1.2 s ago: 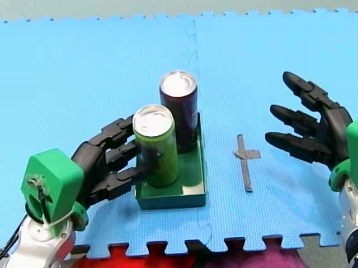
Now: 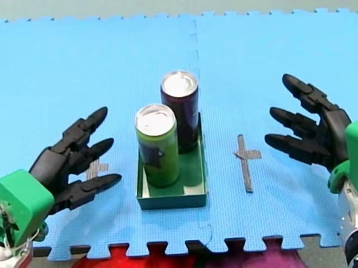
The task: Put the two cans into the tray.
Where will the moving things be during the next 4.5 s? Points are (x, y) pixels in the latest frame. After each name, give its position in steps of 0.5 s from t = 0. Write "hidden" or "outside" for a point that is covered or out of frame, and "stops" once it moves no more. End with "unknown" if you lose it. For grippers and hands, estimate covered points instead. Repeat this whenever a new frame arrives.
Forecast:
robot's left hand: (118, 152) (74, 142) (61, 147) (60, 153) (68, 162) (68, 161) (67, 160) (60, 158) (55, 151) (64, 149)
robot's right hand: (267, 121) (258, 128) (245, 156) (239, 162) (237, 158) (236, 156) (235, 154) (235, 150) (234, 150) (240, 148)

